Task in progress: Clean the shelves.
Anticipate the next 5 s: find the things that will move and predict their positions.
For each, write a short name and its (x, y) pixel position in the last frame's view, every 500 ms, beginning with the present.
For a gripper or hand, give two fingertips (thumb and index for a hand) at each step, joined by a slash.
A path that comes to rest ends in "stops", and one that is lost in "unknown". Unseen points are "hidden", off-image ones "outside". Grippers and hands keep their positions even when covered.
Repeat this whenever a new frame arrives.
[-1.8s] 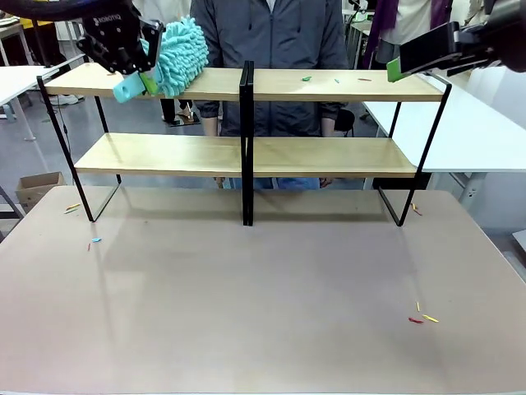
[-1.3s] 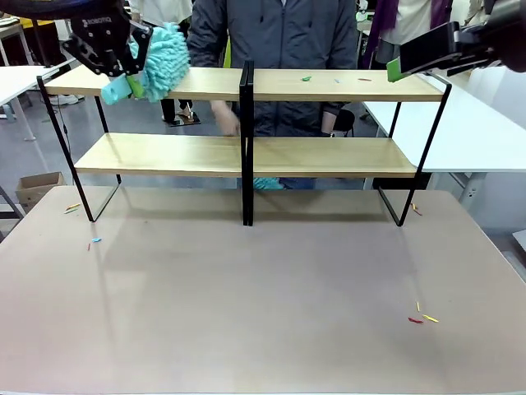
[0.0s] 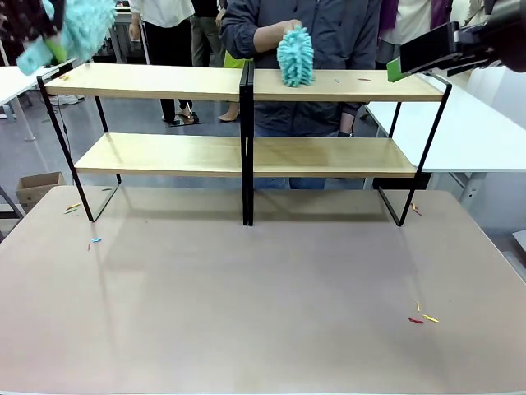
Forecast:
turquoise duster with light blue handle: (71, 30) hidden hidden hidden (65, 36) (66, 58) (44, 43) (22, 28) (22, 23) (26, 21) (31, 20)
turquoise fluffy duster: (296, 56) (344, 59) (382, 62) (401, 63) (405, 53) (395, 36) hidden hidden hidden hidden hidden
light blue scrap: (337, 81) hidden hidden hidden hidden (436, 217) stops
red scrap: (364, 80) hidden hidden hidden hidden (417, 209) stops
yellow scrap: (63, 78) (63, 78) (63, 78) (63, 78) (63, 78) hidden hidden (70, 204) stops
left gripper: (62, 60)/(48, 49) outside outside outside outside (16, 99)/(4, 81) outside outside outside outside outside
hand on the left: (296, 26)/(300, 32) (332, 29)/(332, 41) (360, 32)/(357, 47) (371, 33)/(369, 48) (371, 30)/(371, 43) (352, 36)/(352, 49) (302, 93)/(301, 104) (252, 149)/(249, 160) (242, 159)/(240, 170) stops
hand on the right: (339, 155)/(338, 166) (344, 156)/(342, 167) (348, 157)/(346, 169) (352, 158)/(349, 170) (351, 158)/(349, 170) (348, 160)/(345, 172) (340, 169)/(337, 179) (332, 177)/(329, 185) stops

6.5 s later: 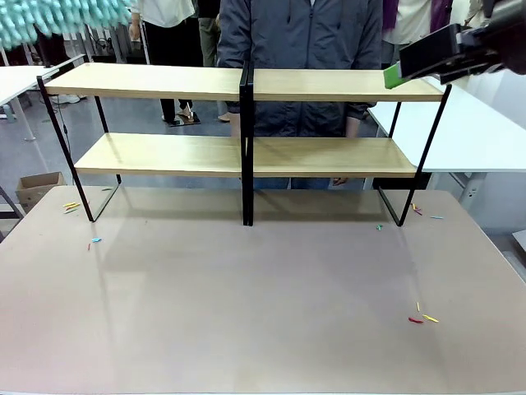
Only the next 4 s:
turquoise duster with light blue handle: (45, 14) (56, 96) (68, 179) (79, 261) (83, 289) (85, 311) stops
right gripper: (386, 87)/(385, 73) (430, 128)/(430, 98) (474, 168)/(474, 124) (519, 208)/(519, 149) (520, 200)/(523, 139) (519, 190)/(524, 128) (511, 177)/(520, 111) (506, 170)/(517, 101) (506, 170)/(517, 101)

